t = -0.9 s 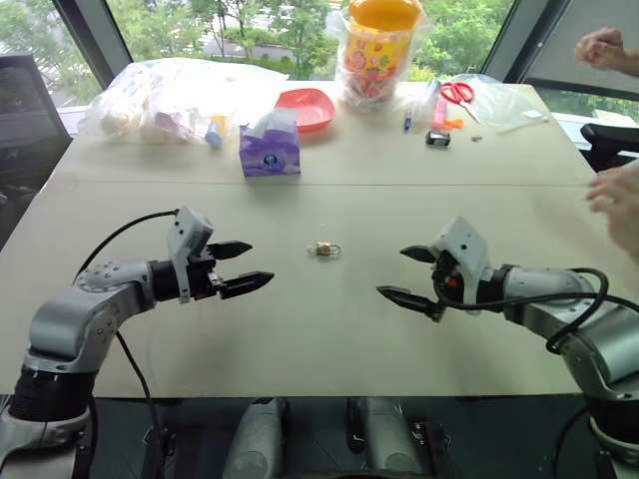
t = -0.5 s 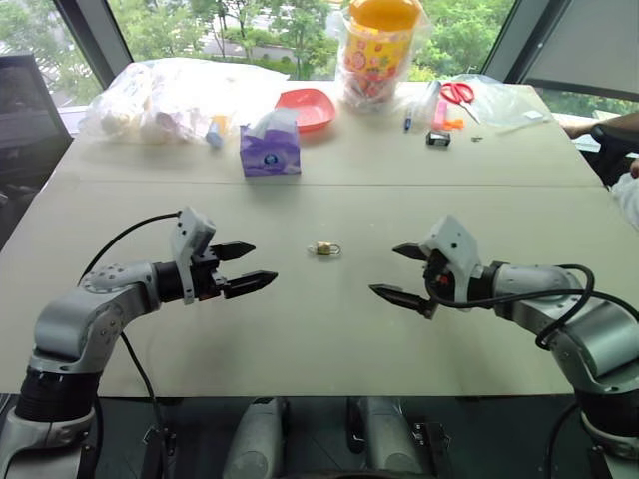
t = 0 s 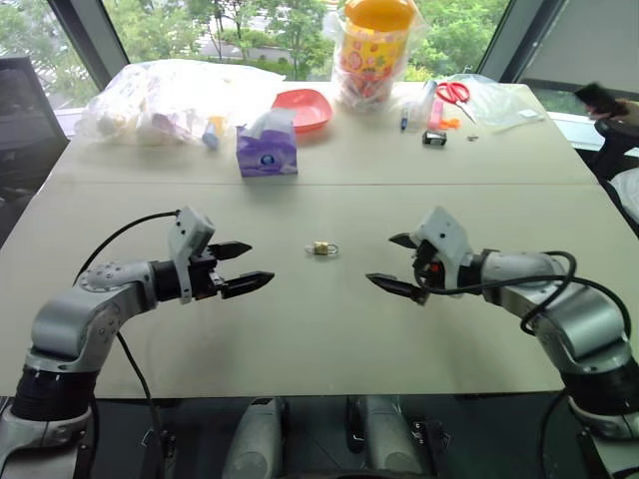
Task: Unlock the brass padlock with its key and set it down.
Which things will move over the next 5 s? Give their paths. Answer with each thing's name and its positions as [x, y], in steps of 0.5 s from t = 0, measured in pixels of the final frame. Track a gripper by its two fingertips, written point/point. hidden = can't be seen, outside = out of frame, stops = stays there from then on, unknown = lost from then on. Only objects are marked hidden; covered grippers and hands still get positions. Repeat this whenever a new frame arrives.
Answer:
brass padlock: [324, 249] [319, 249] [314, 252] [327, 217] [327, 208] [326, 209] [329, 216] [329, 229] [325, 219] stops
small silver key: [310, 249] [305, 249] [300, 253] [311, 216] [310, 207] [310, 209] [313, 214] [312, 229] [309, 218] stops
left gripper: [253, 246]/[275, 275] [248, 249]/[268, 281] [248, 253]/[271, 286] [263, 214]/[283, 232] [299, 203]/[306, 212] [310, 205]/[313, 210] [316, 211]/[318, 215] [315, 226]/[316, 230] [318, 214]/[322, 224] [321, 208]/[326, 218] [323, 212]/[326, 219]
right gripper: [388, 238]/[365, 275] [338, 234]/[323, 269] [313, 243]/[307, 261] [320, 210]/[318, 222] [319, 200]/[317, 213] [319, 200]/[316, 215] [323, 208]/[321, 222] [323, 222]/[319, 237] [319, 212]/[319, 228] [318, 203]/[317, 225] [326, 192]/[318, 230]

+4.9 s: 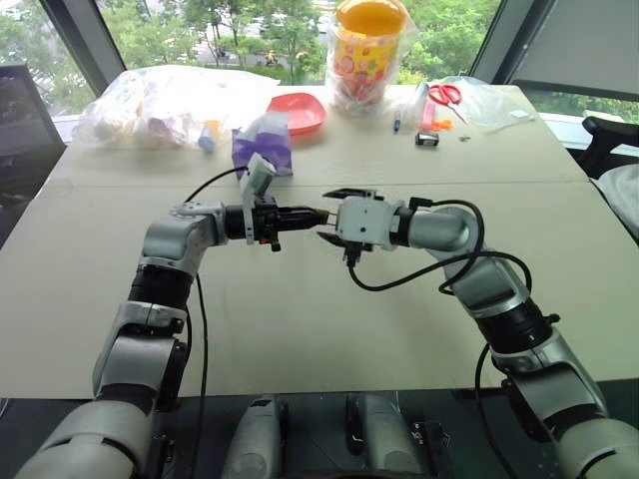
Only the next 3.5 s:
brass padlock: [323, 217] [322, 217] [320, 220] [321, 222] [327, 223] [337, 234] [339, 244] [335, 249]
small silver key: [308, 215] [306, 215] [303, 218] [305, 217] [312, 213] [322, 226] [324, 240] [321, 249]
left gripper: [324, 212]/[327, 219] [319, 212]/[322, 219] [314, 214]/[318, 222] [315, 214]/[320, 223] [324, 211]/[328, 221] [334, 224]/[337, 231] [338, 233]/[342, 238] [316, 230]/[323, 233]
right gripper: [323, 195]/[316, 233] [341, 181]/[322, 222] [348, 175]/[324, 218] [342, 199]/[322, 236] [354, 228]/[333, 256] [384, 239]/[364, 277] [401, 241]/[381, 282] [410, 242]/[389, 283]

